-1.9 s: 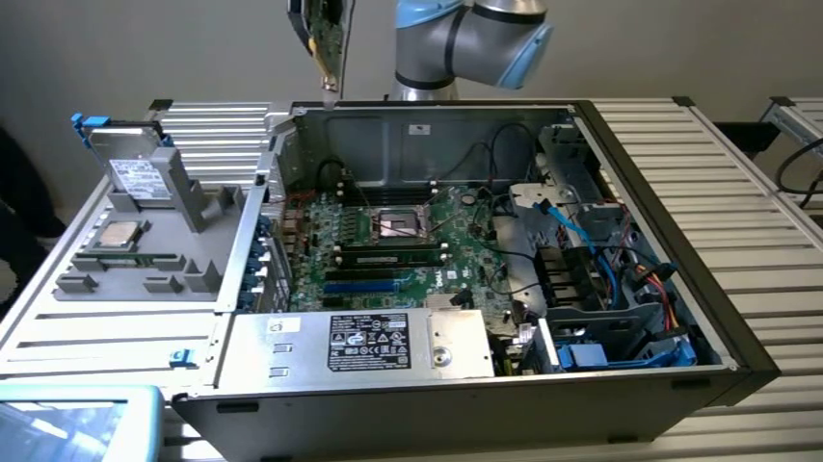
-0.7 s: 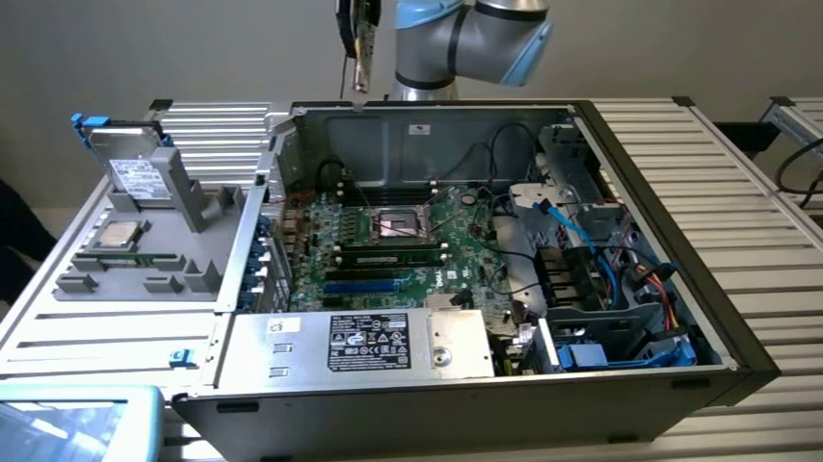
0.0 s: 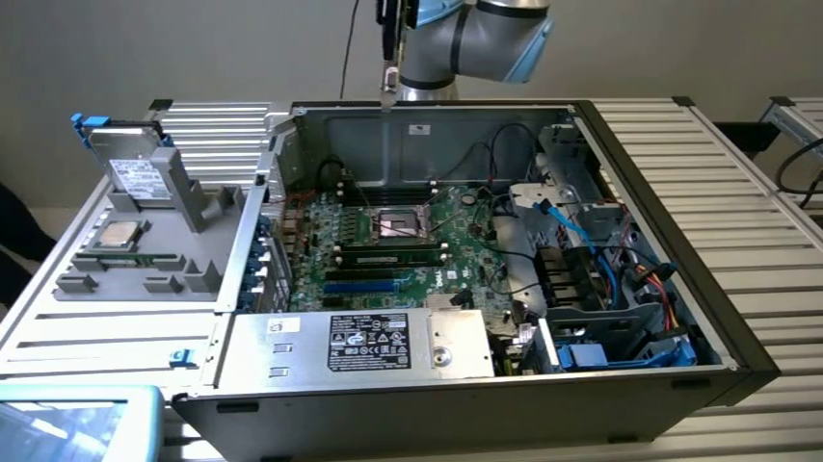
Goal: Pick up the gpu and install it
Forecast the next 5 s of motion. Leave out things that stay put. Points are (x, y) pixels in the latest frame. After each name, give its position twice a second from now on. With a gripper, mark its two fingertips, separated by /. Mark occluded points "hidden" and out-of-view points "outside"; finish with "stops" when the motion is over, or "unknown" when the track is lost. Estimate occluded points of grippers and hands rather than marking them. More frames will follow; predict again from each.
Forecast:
green graphics card: (392, 35) (412, 36) (425, 36) (435, 36) (447, 44) (459, 52) (471, 60) (471, 70) (473, 79) (475, 89) (477, 97)
gripper: (407, 18)/(383, 15) (431, 20)/(408, 17) (439, 13)/(417, 9) (448, 14)/(425, 11) (457, 26)/(435, 22) (471, 40)/(449, 37) (482, 54)/(461, 51) (483, 64)/(461, 61) (484, 74)/(463, 72) (486, 84)/(465, 81) (488, 93)/(467, 90)

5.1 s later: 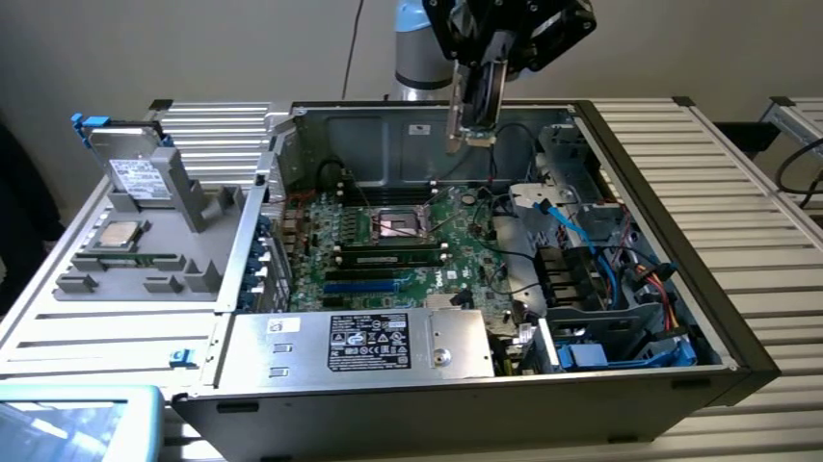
green graphics card: (477, 99) (480, 105) (481, 109) (481, 110) (481, 111) (481, 112) (478, 110) (475, 110) (471, 110) (466, 109) (460, 107)
gripper: (488, 95)/(467, 92) (490, 103)/(470, 100) (492, 109)/(472, 107) (492, 109)/(472, 107) (492, 109)/(472, 107) (492, 109)/(472, 107) (489, 108)/(469, 106) (483, 105)/(464, 103) (478, 106)/(460, 106) (473, 105)/(455, 106) (467, 99)/(450, 101)

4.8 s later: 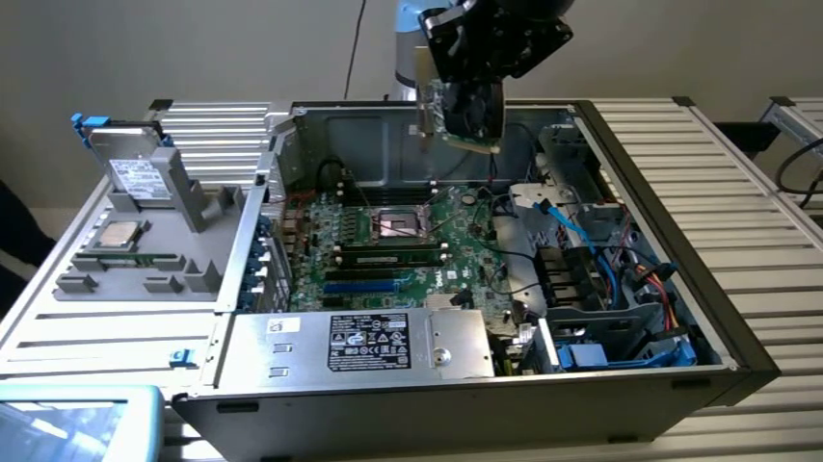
green graphics card: (463, 108) (457, 107) (451, 108) (446, 110) (440, 114) (433, 117) (428, 120) (423, 124) (419, 127) stops
gripper: (469, 101)/(452, 103) (464, 98)/(447, 100) (458, 98)/(442, 101) (452, 100)/(437, 105) (447, 104)/(433, 109) (442, 106)/(428, 112) (436, 109)/(424, 116) (432, 112)/(421, 120) (428, 116)/(418, 124) (424, 119)/(415, 128) (420, 123)/(413, 132)

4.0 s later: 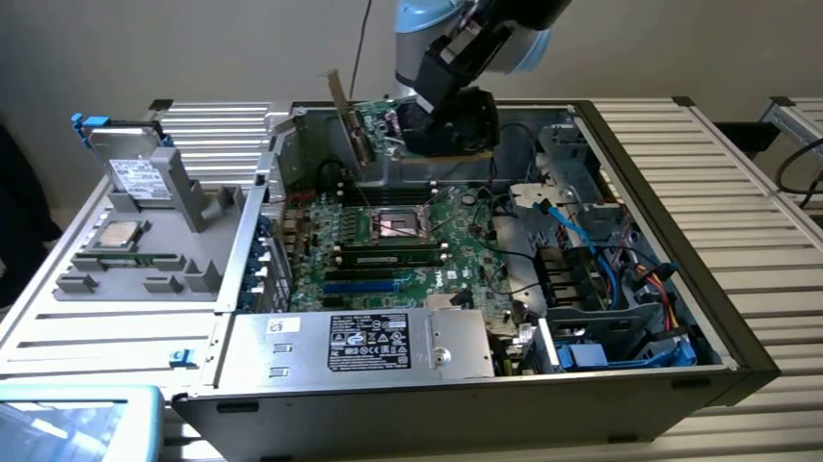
green graphics card: (419, 127) (416, 129) (413, 130) (410, 131) (408, 133) (404, 135) (402, 139) (400, 141) stops
gripper: (428, 116)/(418, 124) (424, 119)/(415, 128) (420, 123)/(413, 132) (415, 122)/(409, 131) (418, 121)/(412, 130) (417, 122)/(411, 132) (415, 125)/(411, 135) (412, 127)/(410, 138) (406, 124)/(404, 135) (409, 129)/(408, 140) (409, 132)/(409, 143)

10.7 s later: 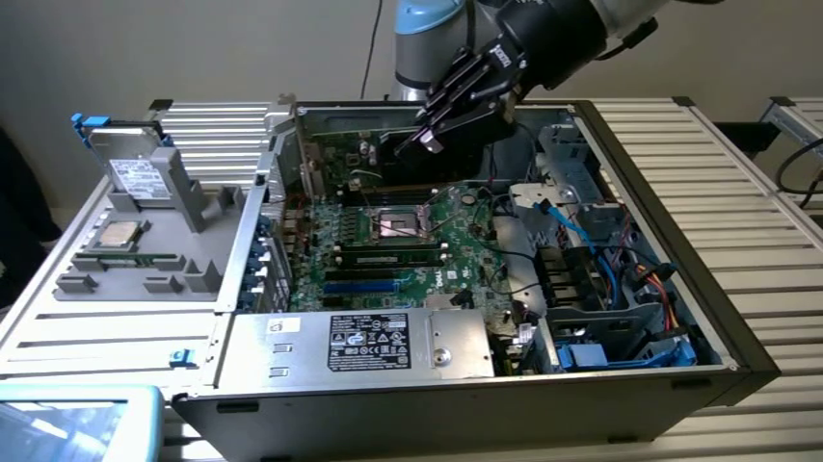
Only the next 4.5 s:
green graphics card: (390, 158) (389, 159) (387, 161) (383, 167) (380, 173) (376, 179) (374, 184) (372, 190) (371, 196) (369, 201)
gripper: (404, 148)/(406, 158) (402, 150)/(404, 161) (401, 151)/(402, 161) (400, 155)/(401, 165) (398, 162)/(399, 173) (388, 170)/(389, 180) (385, 177)/(385, 188) (381, 182)/(381, 193) (380, 188)/(381, 200) (378, 192)/(378, 204)

